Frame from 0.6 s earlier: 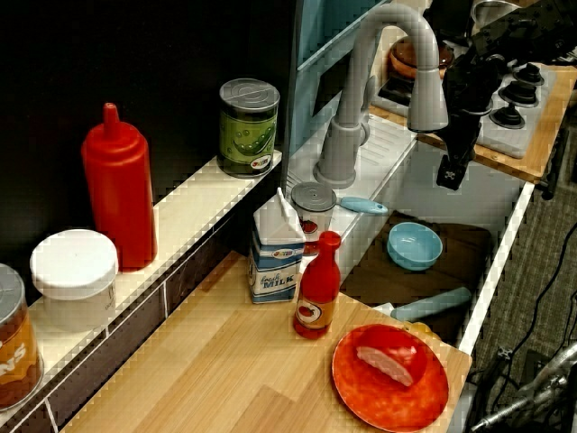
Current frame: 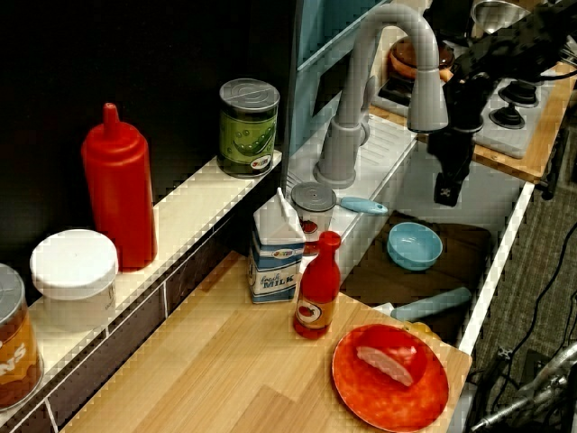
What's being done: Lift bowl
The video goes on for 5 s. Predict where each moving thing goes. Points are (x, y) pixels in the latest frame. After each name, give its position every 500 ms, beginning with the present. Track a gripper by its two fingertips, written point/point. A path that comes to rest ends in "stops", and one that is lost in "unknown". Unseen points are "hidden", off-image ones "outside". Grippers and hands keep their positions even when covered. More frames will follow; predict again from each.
light blue bowl: (415, 246) (415, 246) (415, 246) (415, 246) (415, 246) (415, 247) (419, 250) (423, 252) (426, 255) (449, 206) (470, 147)
black robot gripper: (445, 205)/(440, 194) (433, 230)/(429, 218) (421, 256)/(419, 242) (416, 272)/(414, 254) (416, 282)/(414, 259) (416, 290)/(414, 263) (417, 291)/(417, 265) (418, 291)/(420, 267) (419, 292)/(424, 269) (435, 250)/(443, 224) (447, 198)/(459, 170)

